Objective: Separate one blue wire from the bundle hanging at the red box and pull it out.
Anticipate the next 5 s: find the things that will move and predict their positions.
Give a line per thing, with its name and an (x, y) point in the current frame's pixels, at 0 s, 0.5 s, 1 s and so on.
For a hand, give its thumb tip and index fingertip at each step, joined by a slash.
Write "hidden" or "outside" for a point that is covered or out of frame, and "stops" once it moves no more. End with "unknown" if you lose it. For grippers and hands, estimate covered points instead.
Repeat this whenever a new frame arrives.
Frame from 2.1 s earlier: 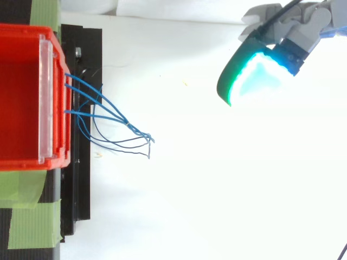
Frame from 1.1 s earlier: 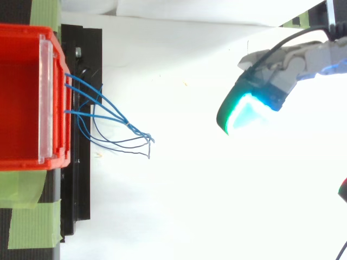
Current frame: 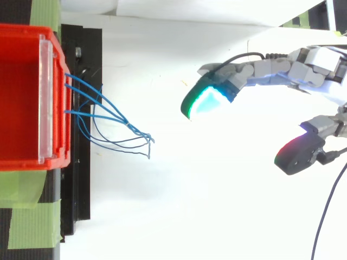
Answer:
robot hand with glowing fingertips: (271, 160)/(194, 120) (253, 156)/(182, 115) (233, 152)/(171, 108) (208, 143)/(158, 101) (176, 143)/(134, 104) (147, 163)/(106, 130) (138, 177)/(96, 150) (139, 170)/(99, 149) (140, 156)/(103, 140) (141, 141)/(108, 131) (139, 137)/(111, 129)

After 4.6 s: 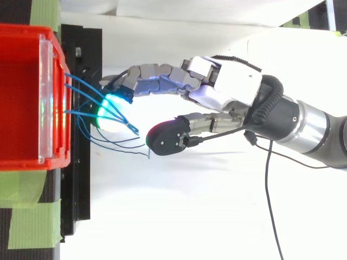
blue wire bundle: (113, 121) (113, 121) (113, 121) (113, 121) (113, 120) (113, 120) (113, 120) (114, 120) (115, 122) (118, 127) (127, 141)
robot hand with glowing fingertips: (142, 139)/(109, 129) (138, 137)/(112, 129) (135, 136)/(115, 130) (134, 135)/(117, 131) (132, 131)/(119, 130) (131, 129)/(120, 130) (131, 129)/(120, 130) (131, 131)/(119, 130) (131, 134)/(120, 133) (132, 141)/(120, 140) (137, 158)/(124, 157)

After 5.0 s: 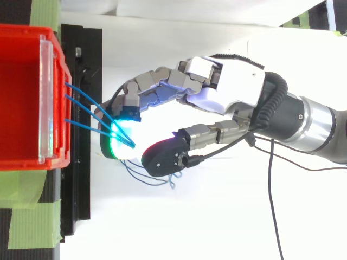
blue wire bundle: (127, 141) (132, 137) (137, 134) (140, 132) (143, 129) (147, 125) (147, 125) (146, 126) (145, 126) (142, 117) (146, 110)
robot hand with glowing fingertips: (137, 158)/(124, 157) (143, 149)/(130, 153) (148, 141)/(137, 149) (151, 136)/(140, 148) (150, 135)/(139, 147) (149, 132)/(139, 145) (148, 131)/(139, 144) (148, 131)/(139, 144) (148, 130)/(138, 143) (148, 130)/(138, 143) (151, 130)/(141, 139)

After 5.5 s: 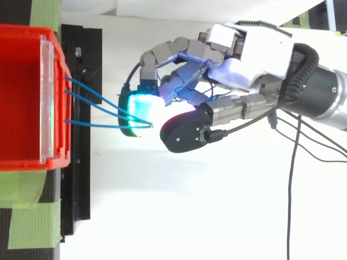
blue wire bundle: (151, 108) (161, 103) (162, 103) (162, 103) (163, 101) (167, 96) (171, 91) stops
robot hand with glowing fingertips: (156, 132)/(144, 134) (166, 129)/(156, 127) (166, 129)/(157, 127) (167, 130)/(158, 128) (167, 127)/(158, 125) (171, 121)/(161, 116) (177, 115)/(166, 107) (179, 114)/(166, 106) stops

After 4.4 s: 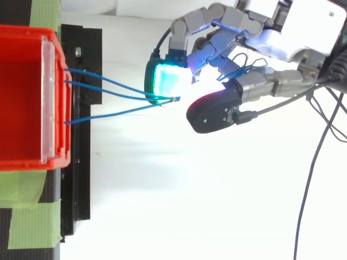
robot hand with glowing fingertips: (182, 112)/(168, 104) (181, 113)/(168, 104) (180, 114)/(167, 104) (179, 115)/(167, 104) (179, 116)/(167, 104) (178, 111)/(167, 104) (183, 117)/(168, 104) (184, 120)/(169, 105) (180, 118)/(170, 105) (178, 119)/(170, 105) (179, 121)/(170, 105)

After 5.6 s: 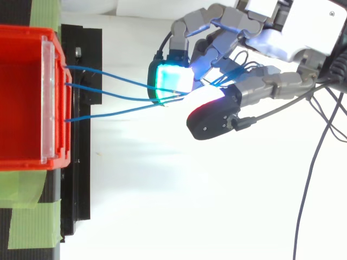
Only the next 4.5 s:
robot hand with glowing fingertips: (182, 118)/(171, 105) (178, 112)/(170, 105) (178, 121)/(170, 105) (180, 121)/(170, 105) (181, 121)/(170, 106) (182, 118)/(171, 104) (180, 111)/(172, 102) (178, 107)/(172, 103) stops

